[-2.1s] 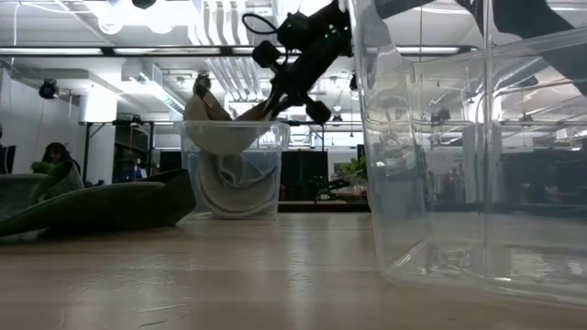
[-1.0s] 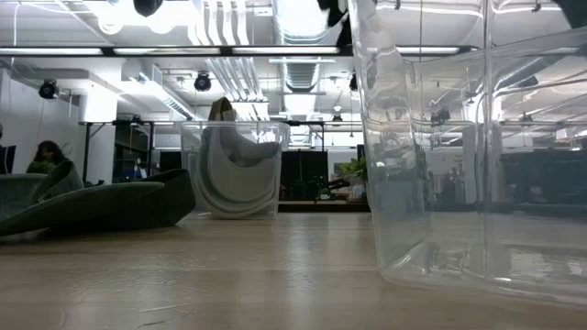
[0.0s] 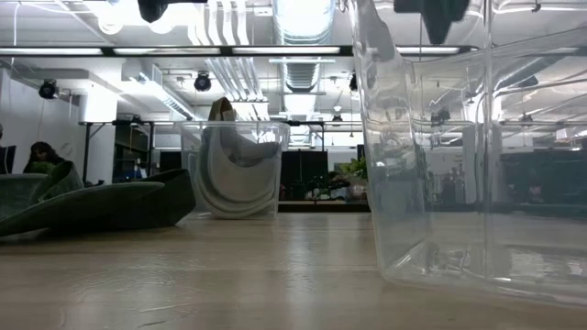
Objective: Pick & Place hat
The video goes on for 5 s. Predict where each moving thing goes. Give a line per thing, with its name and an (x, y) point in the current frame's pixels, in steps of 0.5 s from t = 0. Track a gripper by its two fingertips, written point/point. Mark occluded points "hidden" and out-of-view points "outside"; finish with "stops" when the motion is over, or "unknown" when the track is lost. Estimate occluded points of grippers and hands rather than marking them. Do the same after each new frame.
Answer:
clear plastic bin: (479, 147) (477, 145) (497, 138) (451, 134) (470, 138) (474, 138) stops
robot's left gripper: outside outside outside outside (201, 7)/outside (202, 11)/outside (201, 12)/outside (192, 15)/outside (156, 69)/(164, 51) (85, 153)/(102, 143) (73, 139)/(91, 126)
robot's right gripper: (430, 26)/(419, 45) (443, 69)/(432, 81) (444, 97)/(444, 98) (414, 112)/(417, 112) (413, 121)/(415, 121) (411, 117)/(413, 118) (365, 48)/(374, 59) outside outside outside outside

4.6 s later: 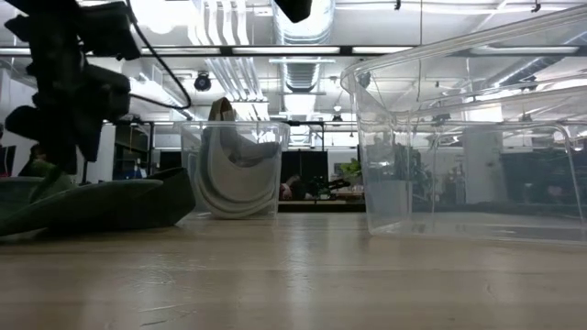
dark green visor hat: (92, 203) (92, 203) (92, 203) (94, 203) (103, 202) (115, 195) (155, 145) (214, 65) (261, 2) hidden hidden
robot's left gripper: (75, 161)/(93, 151) (58, 129)/(77, 116) (28, 146)/(49, 138) (19, 164)/(41, 160) (43, 176)/(61, 169) (77, 169)/(78, 169) (128, 94)/(129, 93) (191, 10)/(191, 9) outside outside outside

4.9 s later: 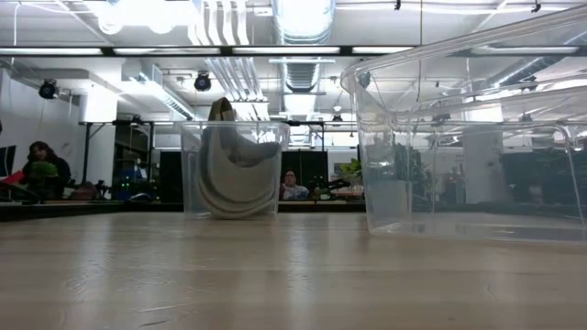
dark green visor hat: hidden hidden hidden hidden hidden (436, 32) (496, 79) (500, 115) (500, 171) stops
robot's left gripper: outside outside outside outside outside outside outside outside outside outside (164, 15)/outside
robot's right gripper: outside outside outside outside outside outside (488, 36)/(488, 36) (487, 51)/(487, 51) (482, 51)/(488, 57) (450, 23)/(458, 37) outside

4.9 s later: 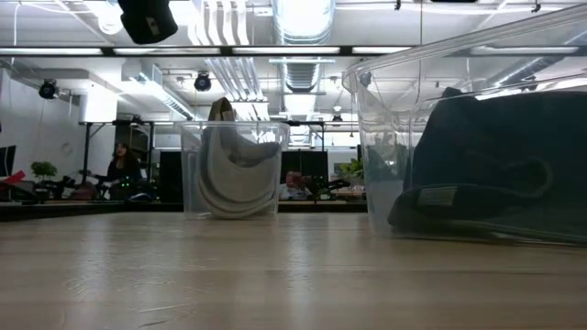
dark green visor hat: hidden hidden hidden hidden hidden hidden hidden hidden (17, 143) (76, 163) (98, 165)
robot's left gripper: (165, 13)/outside (124, 5)/outside outside outside outside outside outside outside (21, 79)/(21, 79) (97, 69)/(97, 69) (116, 65)/(116, 65)
robot's right gripper: outside/(402, 5) outside outside outside outside outside outside outside outside outside outside

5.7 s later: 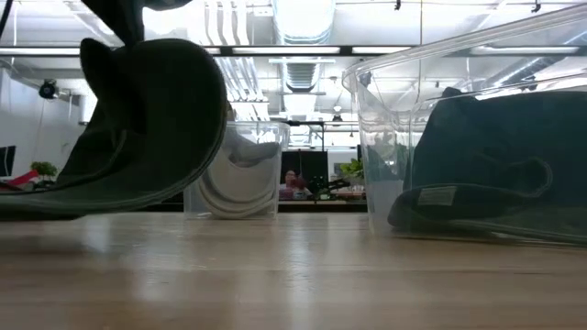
dark green visor hat: (500, 170) (500, 170) (500, 170) (500, 170) (500, 170) (500, 170) (500, 170) (500, 170) (501, 176) (503, 179) (505, 181)
dark green visor hat: (124, 136) (156, 78) (147, 84) (160, 79) (168, 69) (172, 46) (246, 16) (355, 13) (475, 70) (500, 97) (500, 114)
robot's left gripper: (135, 45)/(135, 45) outside (158, 4)/(158, 4) (165, 4)/(165, 4) outside outside outside outside outside outside outside
robot's right gripper: outside outside/(250, 1) outside outside/(222, 2) (211, 9)/(216, 16) (230, 22)/(230, 23) outside outside (476, 24)/(476, 24) (498, 73)/(500, 74) outside/(492, 23)

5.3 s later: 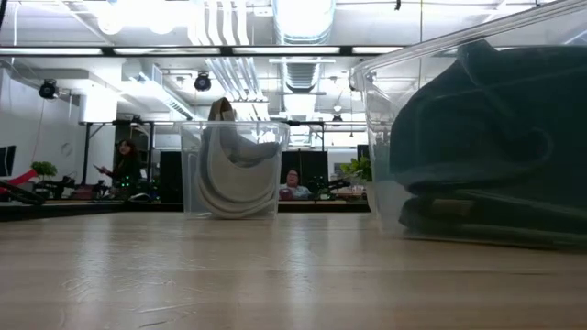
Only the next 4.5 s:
robot's left gripper: outside outside outside outside (116, 23)/(116, 23) (132, 43)/(132, 43) (135, 75)/(135, 75) (134, 84)/(134, 84) (131, 95)/(131, 95) (129, 95)/(129, 95)
robot's right gripper: outside outside outside outside outside outside (515, 11)/(514, 11) (517, 32)/(517, 32) (492, 41)/(491, 41) (457, 66)/(457, 66)

